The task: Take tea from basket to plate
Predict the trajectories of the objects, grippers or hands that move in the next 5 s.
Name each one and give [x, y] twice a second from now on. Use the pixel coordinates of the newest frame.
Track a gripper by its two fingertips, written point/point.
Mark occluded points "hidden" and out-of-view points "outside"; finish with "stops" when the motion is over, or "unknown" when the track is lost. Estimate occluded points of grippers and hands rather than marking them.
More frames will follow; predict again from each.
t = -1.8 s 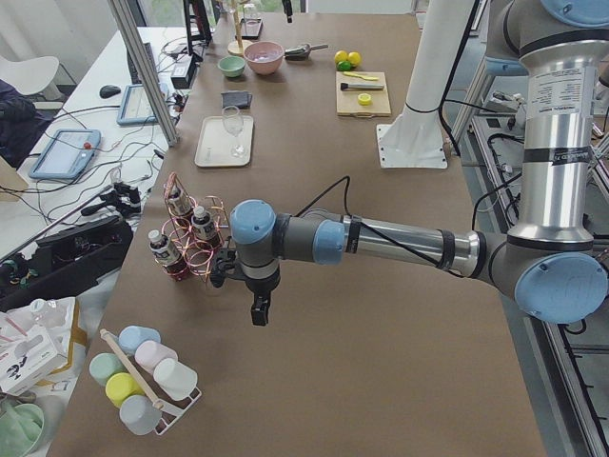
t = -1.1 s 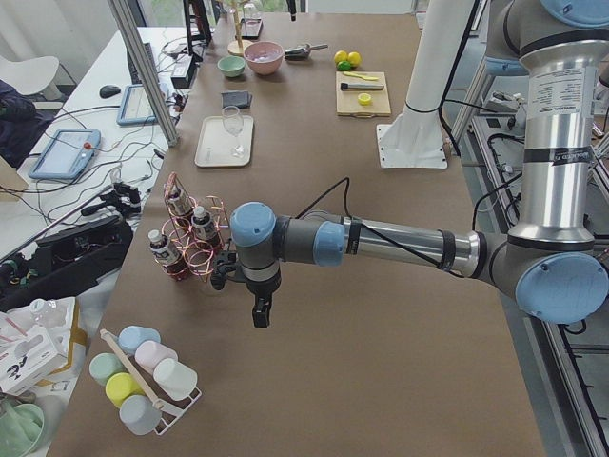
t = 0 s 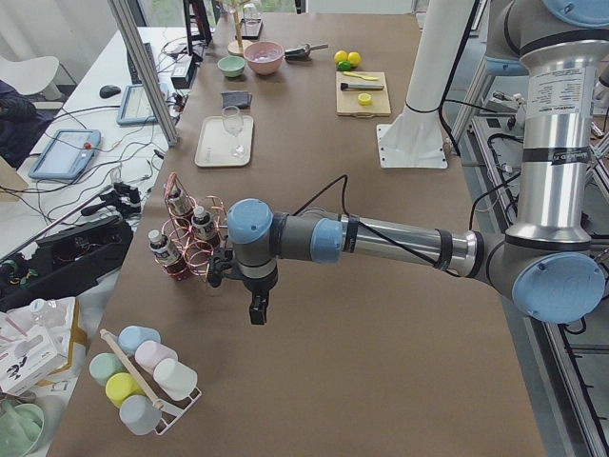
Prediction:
robot's left gripper: [262, 320]/[268, 288] [248, 300]/[251, 268] [231, 268]/[226, 237] [201, 229]/[186, 202] [175, 200]/[152, 183] [179, 190]/[152, 180] [179, 197]/[150, 190] [177, 204]/[147, 197] [177, 196]/[148, 189] [177, 191]/[150, 185] [176, 193]/[157, 189]

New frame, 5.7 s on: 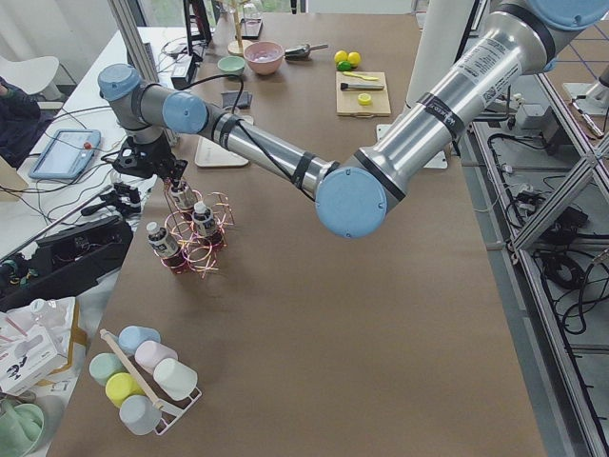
copper wire basket: [197, 228] [222, 203] [248, 178] [269, 155] [281, 138] [285, 133] [297, 125] [310, 117] [313, 113] [307, 115] [307, 116]
tea bottle with white cap: [184, 201] [208, 177] [233, 152] [254, 130] [266, 111] [275, 107] [287, 101] [300, 95] [302, 92] [293, 94] [291, 95]
tea bottle with white cap: [167, 248] [194, 222] [221, 197] [246, 174] [262, 157] [261, 143] [277, 137] [293, 131] stops
tea bottle with white cap: [207, 226] [232, 200] [257, 174] [279, 151] [291, 134] [295, 130] [308, 122] [321, 113] [324, 111] [318, 114] [317, 115]
robot's left gripper: [177, 186]/[170, 185] [182, 155]/[175, 153] [224, 113]/[216, 111] [258, 96]/[250, 95] [277, 86]/[269, 84] [287, 75]/[280, 73] [297, 73]/[290, 71] [310, 72]/[304, 70] stops

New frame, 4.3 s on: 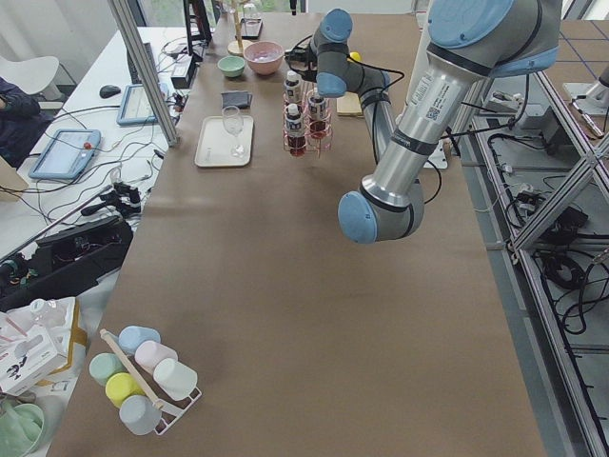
copper wire basket: [307, 115] [307, 116] [307, 116] [310, 119] [316, 123] [323, 127] [319, 127] stops
tea bottle with white cap: [293, 93] [292, 94] [290, 96] [292, 100] [298, 106] [303, 111] [301, 110] stops
tea bottle with white cap: [295, 130] [296, 132] [297, 133] [301, 135] [306, 139] stops
tea bottle with white cap: [318, 114] [317, 115] [316, 115] [319, 117] [324, 121] [329, 124] [327, 123] stops
robot's left gripper: [311, 67]/[305, 65] [311, 70]/[305, 69] [311, 73]/[305, 72] [311, 78]/[305, 78] [313, 79]/[307, 79] stops
robot's right gripper: [295, 16]/[295, 6] [293, 17]/[293, 7] [292, 18]/[292, 10] [282, 32]/[285, 25] [275, 42]/[281, 36] [273, 47]/[282, 41] [269, 55]/[281, 49] [268, 61]/[281, 55] [280, 81]/[295, 74] [289, 93]/[304, 84] [291, 95]/[301, 88]

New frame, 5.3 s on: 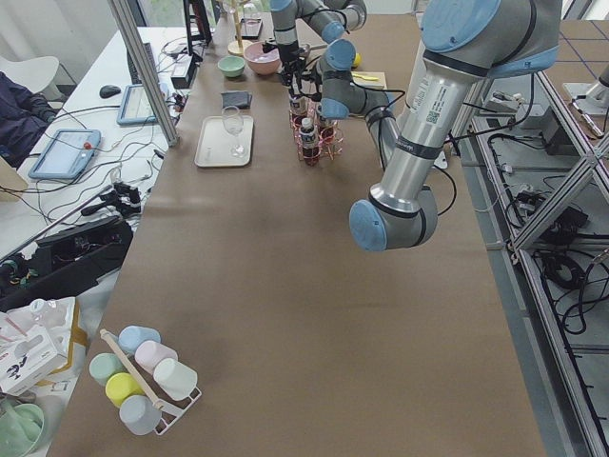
copper wire basket: [316, 126] [316, 126] [316, 126] [316, 125] [316, 125] [316, 124] [315, 119] [312, 117] [304, 124] [295, 132] [290, 135]
tea bottle with white cap: [298, 108] [297, 105] [297, 103] [296, 94] [296, 83] [292, 75] [265, 84] [244, 93] [237, 98] [231, 103] [228, 108]
tea bottle with white cap: [308, 142] [309, 142] [309, 142] [309, 142] [309, 142] [309, 141] [307, 137] [303, 136] [292, 143] [281, 150] [274, 153]
tea bottle with white cap: [324, 121] [324, 120] [324, 120] [324, 120] [325, 121] [325, 120] [324, 116] [322, 115] [314, 123] [305, 131] [301, 133]
robot's left gripper: [317, 82]/[311, 81] [317, 82]/[311, 82] [317, 82]/[311, 81] [317, 82]/[311, 81] [317, 81]/[311, 81] [317, 80]/[311, 80] [317, 79]/[311, 79] [317, 75]/[311, 75] [311, 73]/[305, 73] [297, 82]/[290, 81] [287, 89]/[280, 87]
robot's right gripper: [293, 95]/[300, 90] [295, 95]/[301, 92] [297, 91]/[302, 88] [304, 78]/[309, 74] [306, 66]/[311, 62] [291, 54]/[296, 50] [264, 61]/[269, 56] [240, 77]/[244, 72] [231, 84]/[235, 80] [227, 88]/[231, 84] [224, 91]/[228, 87]

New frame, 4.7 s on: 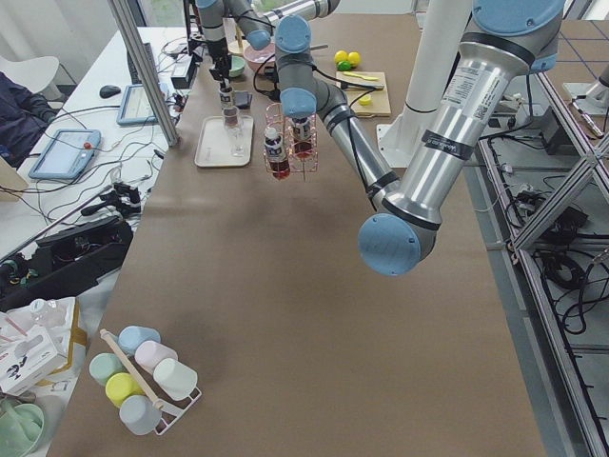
copper wire basket: [291, 135] [288, 135] [289, 135] [283, 144] [272, 157] [259, 171] [241, 193] [214, 215] [207, 229] [200, 243] [195, 249]
tea bottle with white cap: [276, 153] [273, 152] [272, 152] [263, 160] [249, 173] [234, 187] [215, 212] [186, 234] [180, 250] [175, 264] [170, 272]
tea bottle with white cap: [302, 134] [300, 131] [301, 133] [295, 143] [283, 156] [270, 170] [250, 190] [223, 212] [218, 225] [213, 238] [208, 245]
robot's left gripper: [291, 87]/[284, 86] [287, 89]/[280, 87] [288, 88]/[281, 86] [287, 92]/[281, 88] [277, 104]/[271, 100] [251, 123]/[244, 119] [223, 149]/[215, 146] [198, 171]/[190, 168] [179, 190]/[170, 188] [173, 203]/[164, 200] [171, 211]/[162, 209]
robot's right gripper: [225, 89]/[229, 85] [225, 93]/[228, 89] [225, 95]/[229, 90] [222, 94]/[230, 84] [230, 70]/[237, 60] [262, 34]/[265, 25] [285, 8]/[287, 0] [293, 2]/outside [297, 3]/outside stops

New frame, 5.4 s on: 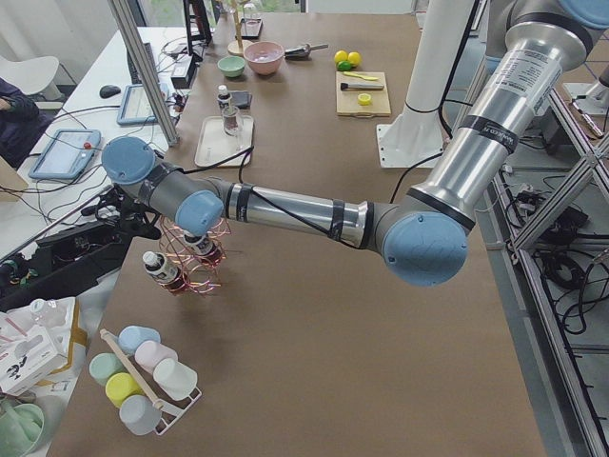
tea bottle with white cap: [166, 272] [168, 274] [171, 276] [174, 276] [176, 274] stops
robot's left gripper: [171, 214]/[163, 212] [172, 216]/[164, 214] [175, 218]/[166, 216] [176, 219]/[168, 217] [179, 219]/[166, 216] [188, 219]/[154, 209] [197, 226]/[165, 213] [218, 245]/[190, 226] [242, 277]/[226, 249] [263, 309]/[257, 279] [269, 323]/[269, 292]

